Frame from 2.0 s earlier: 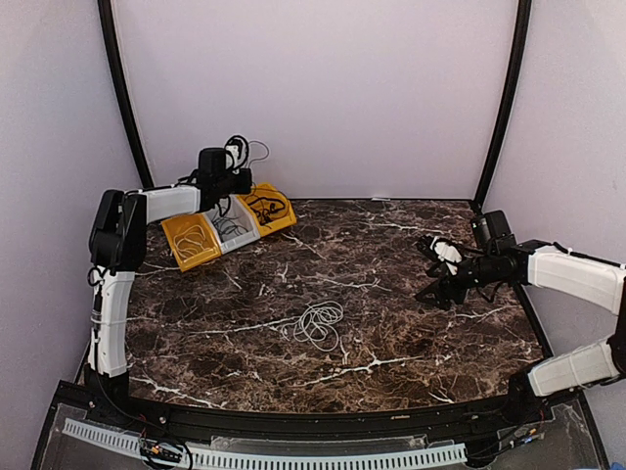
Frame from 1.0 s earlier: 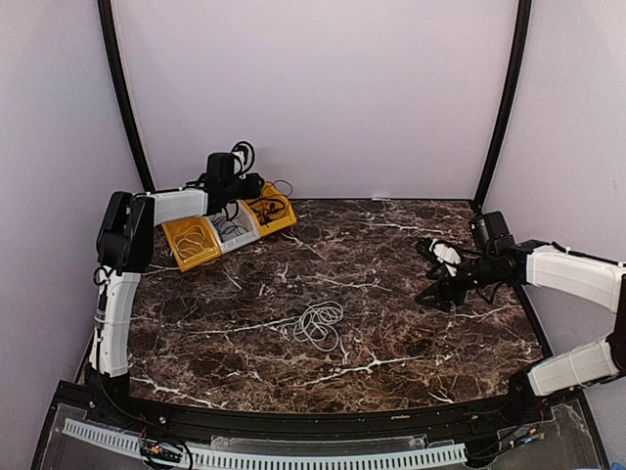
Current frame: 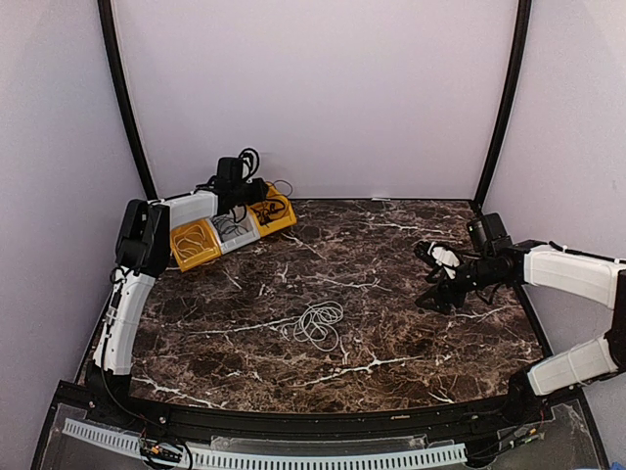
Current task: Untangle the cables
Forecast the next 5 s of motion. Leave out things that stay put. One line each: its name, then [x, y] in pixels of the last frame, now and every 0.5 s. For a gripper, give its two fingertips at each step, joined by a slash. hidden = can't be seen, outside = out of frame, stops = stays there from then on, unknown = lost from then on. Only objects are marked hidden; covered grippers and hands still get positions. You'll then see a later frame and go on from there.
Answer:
robot's left gripper: [261, 191]/[269, 189] [260, 195]/[266, 195] [268, 197]/[269, 197] [263, 201]/[264, 201] [263, 211]/[266, 211] [237, 234]/[241, 236] [232, 216]/[250, 222] [239, 234]/[256, 244] [239, 256]/[249, 264] [235, 220]/[255, 235] [246, 233]/[261, 245]
robot's right gripper: [417, 303]/[428, 280] [417, 303]/[428, 280] [417, 303]/[428, 280] [417, 303]/[428, 280] [418, 306]/[428, 283] [417, 310]/[425, 287] [415, 313]/[424, 289] stops

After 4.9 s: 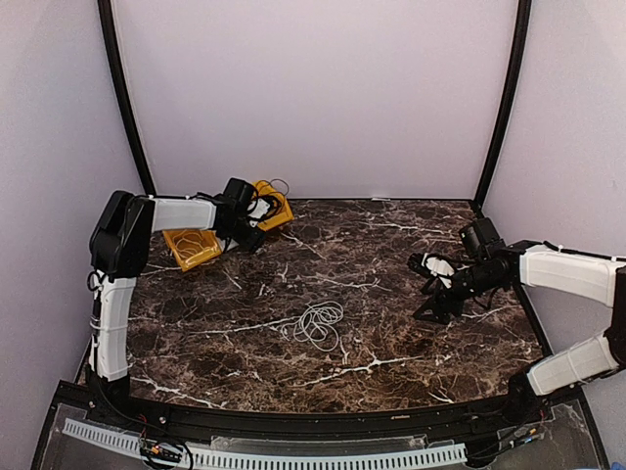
thin black cable: [270, 198] [287, 224] [290, 226] [291, 226] [289, 226] [289, 217] [286, 203] [284, 217] [287, 222] [286, 229] [286, 230]
grey bin: [230, 222] [239, 237] stops
yellow bin with black cables: [264, 206] [283, 231] stops
robot's left gripper: [245, 231]/[262, 244] [236, 247]/[250, 261] [264, 199]/[283, 206] [282, 217]/[296, 222] [287, 213]/[299, 217] [287, 220]/[288, 220] [270, 192]/[271, 193] [261, 210]/[261, 211] [274, 202]/[275, 203] [287, 220]/[288, 220] [290, 228]/[291, 229]

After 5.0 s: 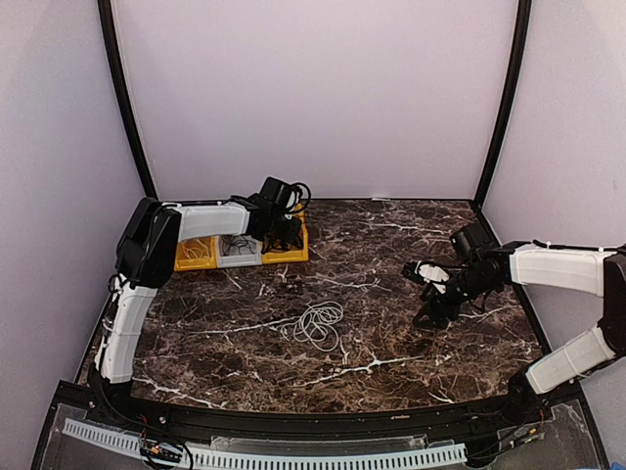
robot's left gripper: [289, 228]/[291, 229] [264, 210]/[282, 214] [252, 224]/[270, 228] [230, 235]/[254, 248] [236, 230]/[257, 243] [236, 230]/[257, 244] [231, 222]/[253, 236] [226, 217]/[248, 230] [224, 214]/[247, 228] [263, 255]/[279, 267] [269, 292]/[284, 298]
robot's right gripper: [414, 322]/[422, 299] [409, 305]/[419, 282] [354, 226]/[368, 219] [321, 215]/[332, 219] [308, 219]/[312, 223] [303, 221]/[303, 221] [281, 229]/[281, 229] [287, 234]/[293, 230] [296, 224]/[308, 211] [343, 285]/[348, 269] [337, 311]/[339, 299]

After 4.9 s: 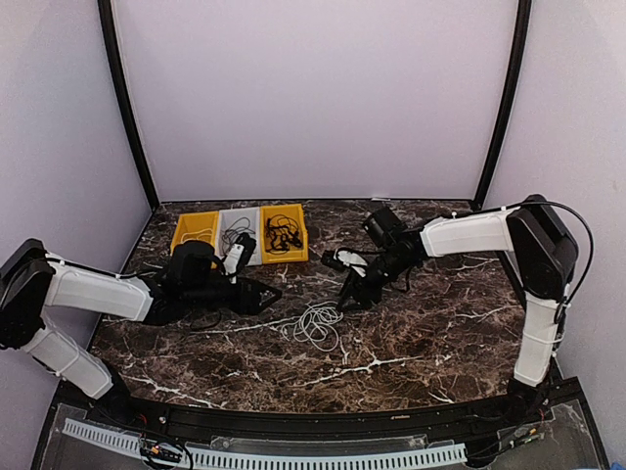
long white cable: [319, 321] [319, 320] [322, 315] [351, 231] [354, 215] [344, 234] [343, 234] [363, 181] [343, 213] [333, 254] [278, 209]
short white cable: [315, 327] [315, 327] [318, 328] [319, 311] [314, 315] [303, 316] [302, 320] [314, 305] [300, 313] [298, 316] [334, 274]
robot's left gripper: [266, 290]/[281, 295] [291, 303]/[307, 311] [309, 302]/[320, 306] [307, 307]/[317, 311] [295, 309]/[307, 314] [264, 249]/[283, 258] [278, 255]/[296, 273] [247, 317]/[267, 331] [233, 308]/[257, 321] [211, 232]/[234, 249] [129, 89]/[144, 90]
robot's right gripper: [338, 310]/[341, 296] [334, 305]/[334, 305] [333, 292]/[333, 292] [369, 176]/[369, 175] [385, 139]/[384, 138] [372, 178]/[372, 178] [370, 181]/[370, 181] [421, 44]/[421, 44] [379, 137]/[379, 137] [378, 201]/[378, 201] [377, 220]/[377, 220]

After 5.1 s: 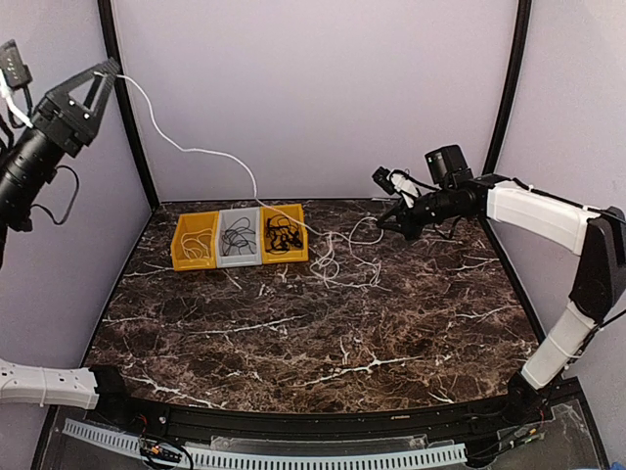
long white cable: [269, 201] [298, 165] [363, 245] [359, 273] [354, 277] [355, 276] [354, 275] [350, 277] [341, 269] [308, 240] [282, 205]
short white cable: [339, 267] [388, 265] [386, 274] [356, 299] [351, 308] [354, 313] [355, 318] [353, 319] [345, 315] [320, 306] [308, 310]
robot's left gripper: [109, 67]/[121, 64] [99, 26]/[119, 14] [94, 43]/[114, 33] [275, 218]/[296, 242] [330, 247]/[341, 268] [349, 244]/[354, 252] [316, 249]/[325, 271] [336, 251]/[346, 271] [342, 232]/[343, 232] [306, 211]/[307, 212] [274, 208]/[275, 208]
robot's right gripper: [378, 224]/[378, 223] [392, 231]/[392, 231] [400, 246]/[400, 246] [377, 227]/[377, 227] [369, 230]/[369, 229] [370, 231]/[370, 230] [373, 226]/[373, 226] [372, 232]/[371, 232] [362, 261]/[362, 235] [329, 319]/[329, 296] [311, 335]/[312, 324]

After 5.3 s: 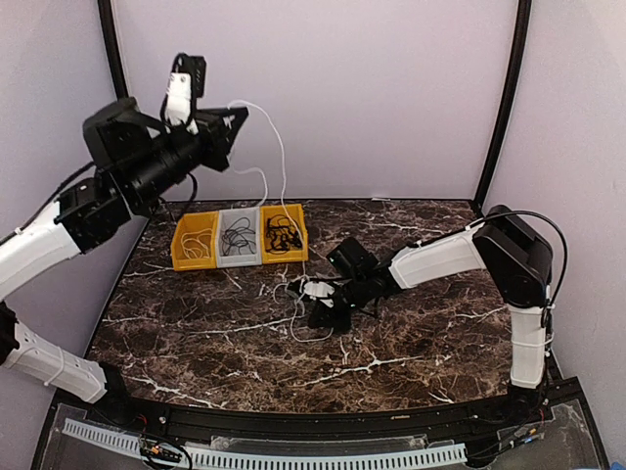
long white cable: [268, 186] [174, 150] [142, 146] [164, 151] [198, 176] [188, 169] [180, 168] [186, 185] [190, 209] [194, 230] [194, 237]
short white cable: [301, 312] [292, 308] [301, 308] [334, 301] stops
robot's left gripper: [244, 111]/[245, 111] outside outside [166, 48]/[167, 48] [164, 75]/[165, 75] [157, 57]/[158, 57] [146, 59]/[147, 59] [164, 103]/[165, 103] [182, 166]/[183, 166] [177, 198]/[177, 198] [196, 215]/[197, 215]
robot's right gripper: [312, 326]/[312, 324] [309, 321]/[310, 320] [312, 313]/[312, 311] [344, 295]/[349, 280] [375, 295]/[380, 275] [386, 298]/[392, 279] [384, 305]/[391, 286] [384, 306]/[390, 287] [384, 309]/[390, 290] [385, 311]/[390, 293] [411, 286]/[420, 262]

